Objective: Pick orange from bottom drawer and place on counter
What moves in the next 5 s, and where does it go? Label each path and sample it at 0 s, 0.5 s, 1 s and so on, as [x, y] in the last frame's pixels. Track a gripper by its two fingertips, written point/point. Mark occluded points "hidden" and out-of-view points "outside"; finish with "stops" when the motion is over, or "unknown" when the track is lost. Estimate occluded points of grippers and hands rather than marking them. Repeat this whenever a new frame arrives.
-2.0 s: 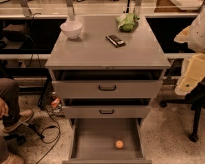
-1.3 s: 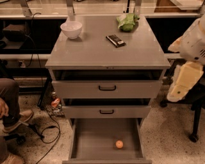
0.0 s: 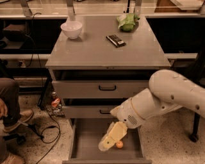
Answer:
robot gripper: [111, 112]/[101, 149] [112, 113]/[103, 149] [116, 118]/[107, 148] [117, 123]/[108, 149] [117, 127]/[108, 150] [118, 128]/[110, 150] [122, 124]/[112, 145] [126, 123]/[115, 141] [130, 127]/[119, 140] [133, 129]/[121, 141] [131, 128]/[120, 143]

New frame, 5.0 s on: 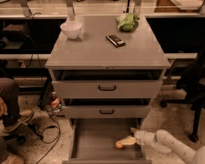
orange: [119, 144] [119, 144] [119, 144] [119, 144] [119, 144] [119, 144] [119, 144] [120, 144] [120, 143] [124, 138] [127, 135]
robot gripper: [131, 128]/[120, 143] [127, 129]/[117, 146] [124, 129]/[113, 150] [123, 130]/[112, 152] [122, 130]/[111, 152] [122, 132]/[112, 151] [120, 134]/[112, 149] [117, 138]/[114, 146] [117, 138]/[115, 144] [120, 133]/[118, 139] [124, 130]/[123, 136]

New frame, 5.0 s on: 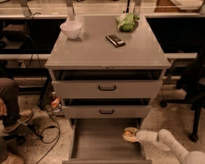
orange: [127, 135] [127, 135] [129, 134] [131, 132] [132, 130] [133, 128] [137, 120] [139, 114] [140, 107] [140, 92] [143, 70]
robot gripper: [124, 130]/[123, 136] [123, 130]/[122, 136] [125, 129]/[124, 135] [128, 126]/[126, 134] [128, 124]/[127, 132] [129, 122]/[128, 131] [133, 114]/[131, 124] [135, 107]/[132, 117] [136, 99]/[133, 111] [136, 83]/[132, 95] [139, 62]/[135, 75]

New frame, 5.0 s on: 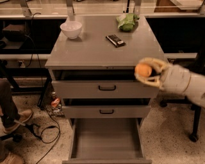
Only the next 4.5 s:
orange: [143, 70] [142, 62] [138, 58] [131, 51] [125, 46] [119, 47] [115, 47] [115, 47] [115, 49] [116, 52]
robot gripper: [139, 62]/[135, 75] [137, 53]/[134, 66] [132, 49]/[129, 61] [125, 43]/[124, 53] [119, 39]/[118, 48] [113, 41]/[112, 49] [110, 42]/[109, 49] [109, 41]/[108, 49] [116, 32]/[113, 60] [120, 30]/[116, 58]

